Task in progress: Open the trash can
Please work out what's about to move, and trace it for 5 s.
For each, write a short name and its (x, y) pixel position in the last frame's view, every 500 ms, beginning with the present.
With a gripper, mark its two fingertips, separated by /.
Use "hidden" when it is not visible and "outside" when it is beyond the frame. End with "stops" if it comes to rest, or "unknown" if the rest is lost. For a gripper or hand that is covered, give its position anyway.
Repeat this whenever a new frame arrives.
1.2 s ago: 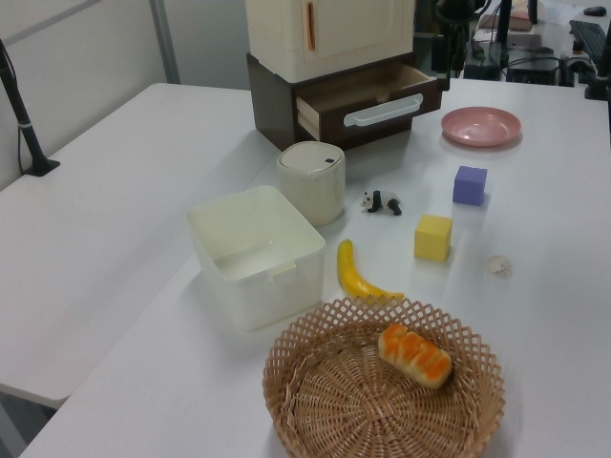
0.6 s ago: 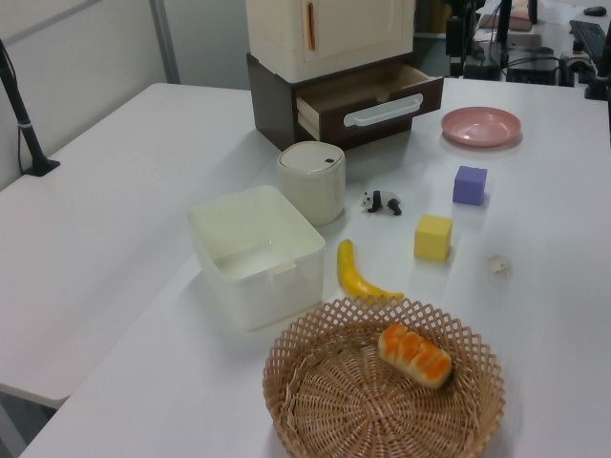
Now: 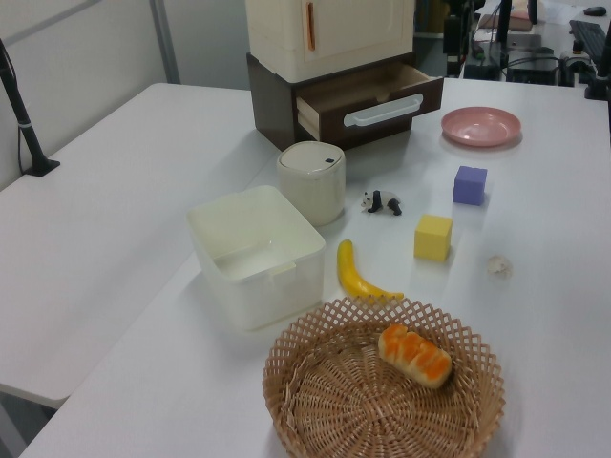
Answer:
gripper: (463, 55)/(455, 74) (452, 48)/(441, 65) (430, 52)/(416, 67) (421, 70)/(407, 86) (392, 85)/(385, 94) (345, 141)/(345, 141) (329, 163)/(329, 163) (326, 157)/(326, 158) (319, 157)/(319, 158) (313, 146)/(313, 146) (373, 106)/(369, 111)

